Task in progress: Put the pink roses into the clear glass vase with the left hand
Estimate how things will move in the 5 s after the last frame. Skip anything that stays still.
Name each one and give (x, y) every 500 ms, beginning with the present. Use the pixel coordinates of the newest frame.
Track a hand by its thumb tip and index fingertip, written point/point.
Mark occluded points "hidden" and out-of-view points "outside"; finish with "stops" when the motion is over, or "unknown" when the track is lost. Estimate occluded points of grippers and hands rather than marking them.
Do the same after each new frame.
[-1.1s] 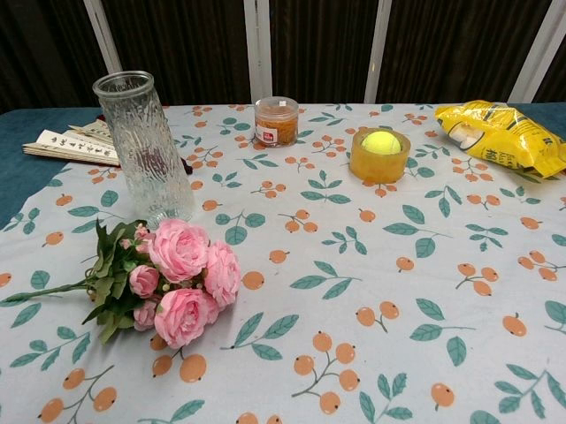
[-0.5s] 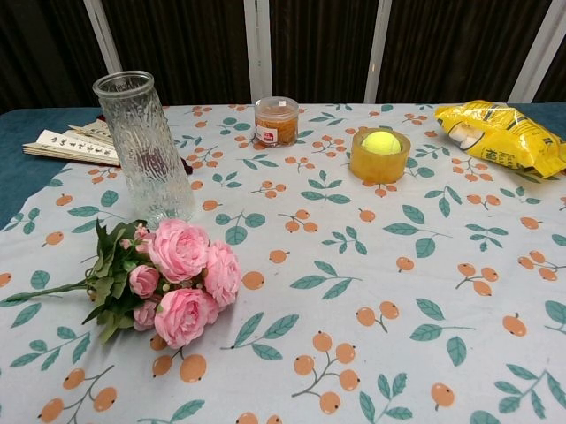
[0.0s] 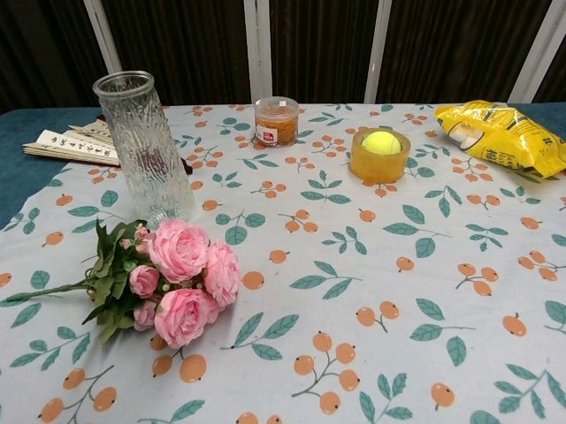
pink rose bouquet: (152, 282) (152, 282) (152, 282) (151, 284) (154, 262) (179, 177) (128, 27) (84, 9) (118, 12) (137, 18) (122, 16)
left robot hand: outside (55, 293)/(77, 189) (132, 320)/(169, 215) (152, 321)/(187, 226) (152, 294)/(181, 210) (161, 217)/(172, 119) (141, 51)/(155, 0) outside outside outside outside

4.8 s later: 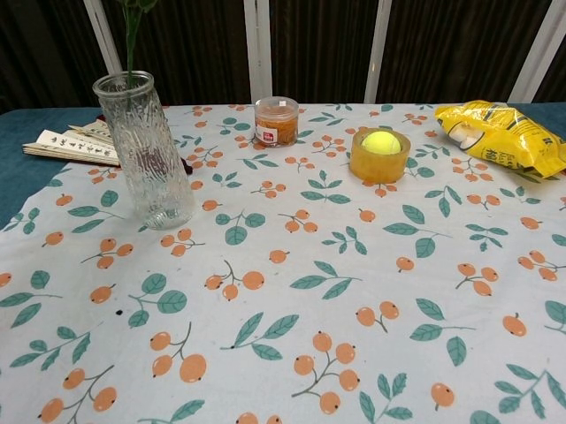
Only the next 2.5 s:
pink rose bouquet: (134, 18) (109, 14) (112, 29) (108, 42) (95, 47) (94, 48)

